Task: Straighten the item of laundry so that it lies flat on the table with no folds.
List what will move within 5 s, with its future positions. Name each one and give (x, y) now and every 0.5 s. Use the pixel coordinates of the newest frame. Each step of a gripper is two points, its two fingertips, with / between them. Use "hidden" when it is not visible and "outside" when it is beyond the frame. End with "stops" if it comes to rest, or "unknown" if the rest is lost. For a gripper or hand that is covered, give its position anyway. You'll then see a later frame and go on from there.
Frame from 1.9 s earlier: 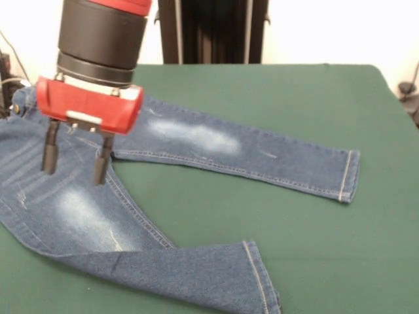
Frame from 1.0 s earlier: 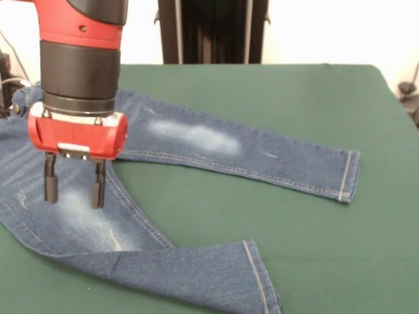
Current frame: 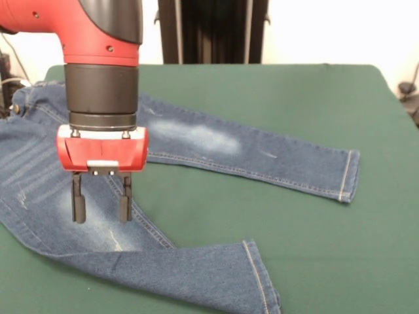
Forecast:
gripper: (122, 220)/(89, 220) (121, 222)/(88, 223) (131, 226)/(98, 227) (157, 233)/(127, 235) (164, 240)/(135, 242) (157, 244)/(126, 246) (147, 247)/(115, 250) (160, 250)/(128, 253) (154, 244)/(121, 247) (153, 239)/(119, 241) (190, 224)/(162, 228)

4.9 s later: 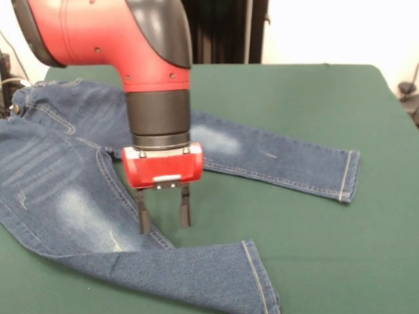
gripper: (186, 226)/(157, 230) (189, 219)/(161, 224) (170, 229)/(141, 232) (170, 242)/(135, 245) (189, 246)/(154, 249) (199, 245)/(164, 249) (242, 242)/(210, 248) (277, 236)/(248, 242) (258, 226)/(231, 228) (217, 219)/(190, 219) (189, 241)/(160, 241)

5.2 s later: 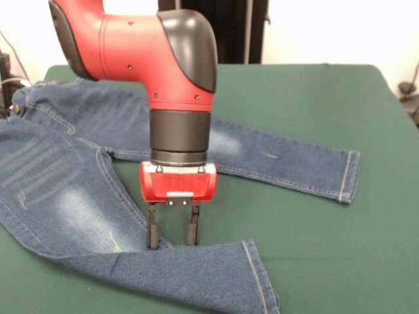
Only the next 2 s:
gripper: (190, 246)/(161, 247) (191, 247)/(162, 249) (192, 249)/(163, 251) (192, 252)/(163, 253) (193, 256)/(163, 257)

